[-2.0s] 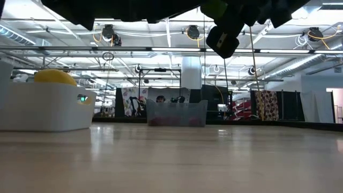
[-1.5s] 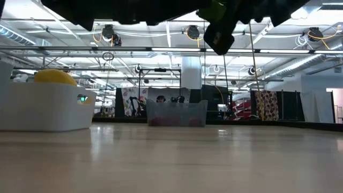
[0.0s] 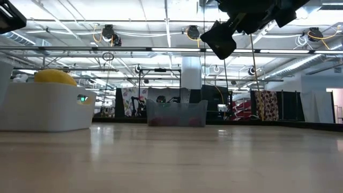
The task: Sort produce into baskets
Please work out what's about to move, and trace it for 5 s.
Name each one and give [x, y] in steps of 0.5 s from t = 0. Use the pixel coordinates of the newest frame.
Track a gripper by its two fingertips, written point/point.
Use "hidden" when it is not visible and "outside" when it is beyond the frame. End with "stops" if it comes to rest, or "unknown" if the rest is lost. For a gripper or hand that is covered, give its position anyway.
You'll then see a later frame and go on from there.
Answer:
green fruit: hidden hidden hidden hidden hidden hidden hidden [220, 48] [141, 15] hidden hidden
robot's left gripper: outside outside [129, 7]/[118, 1] [181, 46]/[174, 44] [187, 48]/[181, 46] [188, 46]/[182, 43] [163, 42]/[156, 38] [119, 35]/[115, 30] [115, 40]/[113, 36] [116, 39]/[113, 36] [113, 42]/[110, 39]
robot's right gripper: [219, 10]/[202, 37] [224, 19]/[208, 46] [283, 72]/[268, 96] outside outside outside outside [209, 20]/[204, 28] outside outside outside

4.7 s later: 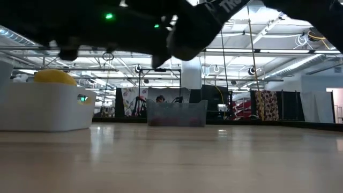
robot's left gripper: [115, 40]/[113, 37] [112, 43]/[109, 40] [112, 43]/[109, 40] [116, 38]/[113, 35] outside [140, 24]/[135, 18] [123, 33]/[119, 26] [108, 48]/[108, 42] [99, 55]/[99, 49] [99, 56]/[98, 49] [97, 57]/[97, 51]
robot's right gripper: outside outside outside/[27, 17] [139, 9]/[137, 27] [188, 31]/[185, 39] [217, 33]/[215, 41] [229, 49]/[227, 53] [233, 60]/[232, 61] [236, 55]/[236, 55] [248, 65]/[248, 65] [258, 80]/[258, 80]

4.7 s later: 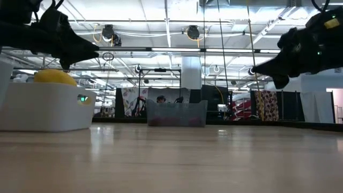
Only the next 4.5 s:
robot's left gripper: [99, 55]/[99, 49] [94, 64]/[96, 60] stops
robot's right gripper: [252, 69]/[252, 69] [259, 75]/[259, 75] stops

